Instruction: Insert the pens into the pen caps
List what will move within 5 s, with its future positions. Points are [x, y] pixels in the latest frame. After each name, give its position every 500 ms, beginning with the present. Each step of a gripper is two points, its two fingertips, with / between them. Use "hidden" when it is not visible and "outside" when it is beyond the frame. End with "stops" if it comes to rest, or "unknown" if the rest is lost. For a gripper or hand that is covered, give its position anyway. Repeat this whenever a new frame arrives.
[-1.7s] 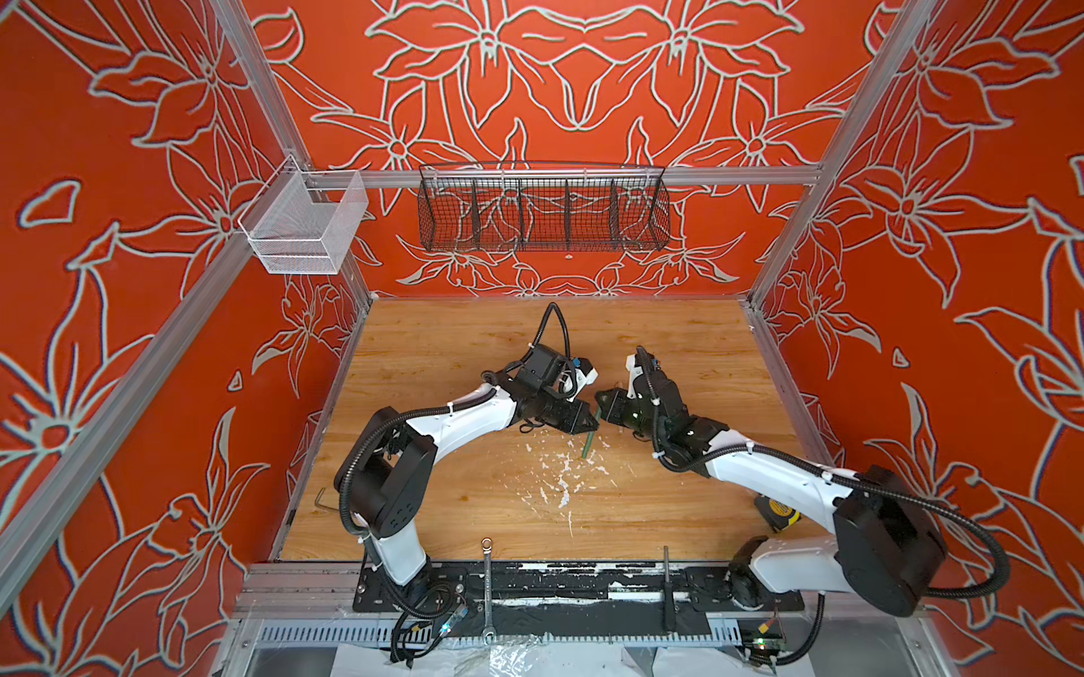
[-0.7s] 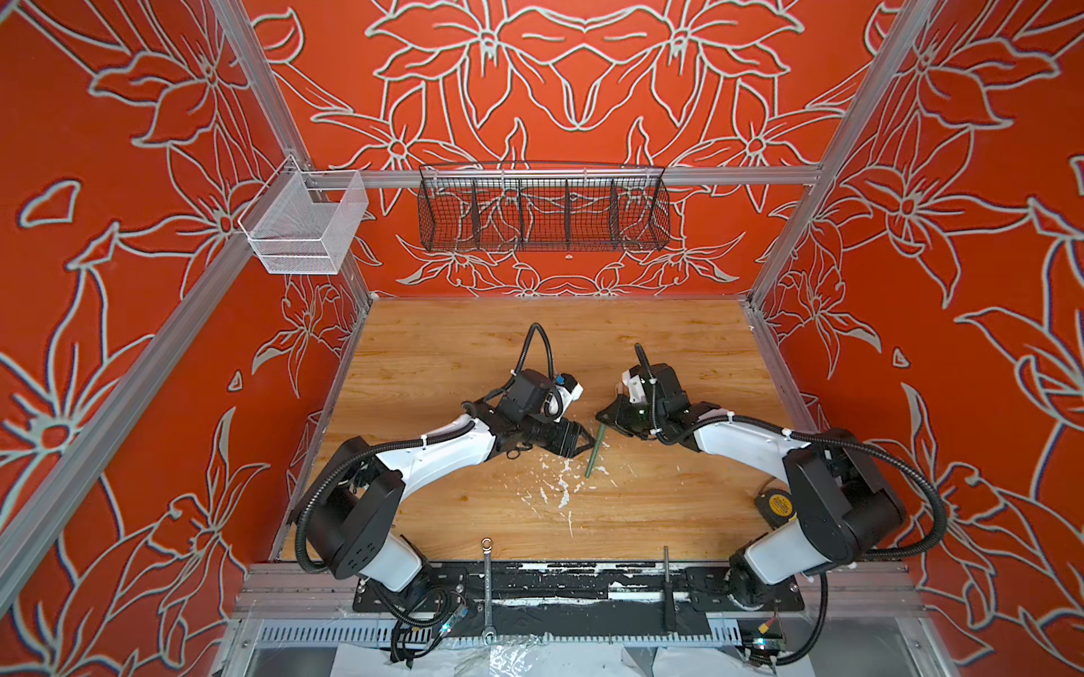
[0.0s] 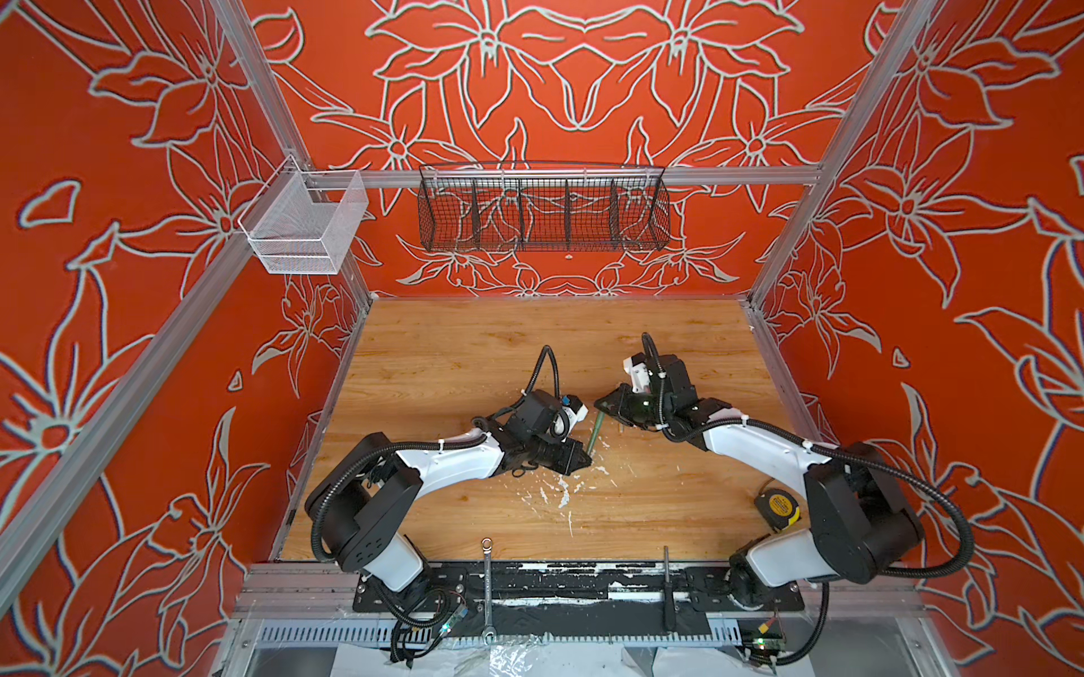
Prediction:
green pen: [593, 435] [596, 426] [599, 419] [601, 415] [600, 412] [601, 425] [602, 430] [605, 431] [605, 423] stops
robot's left gripper: [588, 462]/[589, 463] [594, 449]/[595, 449] [590, 382]/[591, 382] [576, 408]/[589, 414] [569, 421]/[585, 437] [581, 425]/[593, 442] [584, 442]/[592, 454] [593, 450]/[593, 451] [594, 448]/[595, 449] [601, 439]/[601, 440] [601, 442]/[601, 443]
robot's right gripper: [596, 404]/[598, 406] [604, 396]/[607, 398] [594, 434]/[598, 436] [613, 420]/[616, 422] [614, 402]/[617, 403] [613, 422]/[616, 423] [611, 419]/[614, 420] [610, 411]/[613, 412] [630, 387]/[641, 392] [615, 400]/[626, 404] [602, 391]/[613, 394]

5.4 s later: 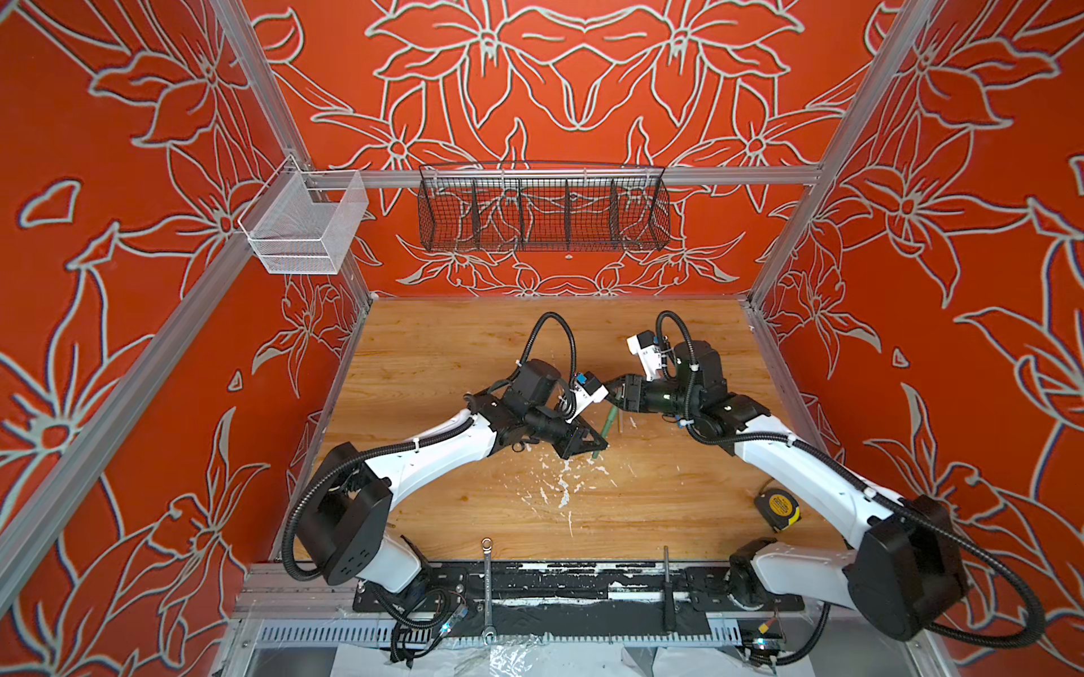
green pen: [606, 430] [613, 421] [618, 418] [618, 418] [617, 412] [604, 416] [587, 421] [577, 423] [563, 422] stops
robot's left gripper: [604, 444]/[605, 445] [611, 432]/[617, 436] [602, 445]/[613, 453] [610, 448]/[610, 448] [610, 436]/[611, 437] [600, 425]/[607, 427] [513, 416]/[550, 426] [462, 427]/[504, 429] [422, 415]/[466, 410] [405, 418]/[446, 410] [416, 406]/[456, 401]
robot's right gripper: [596, 388]/[605, 389] [604, 382]/[606, 383] [609, 382]/[611, 383] [608, 382]/[610, 383] [608, 374]/[611, 375] [606, 378]/[609, 379] [573, 384]/[576, 385] [565, 389]/[576, 390] [592, 387]/[609, 385] [706, 400]/[733, 405] [690, 411]/[731, 414]

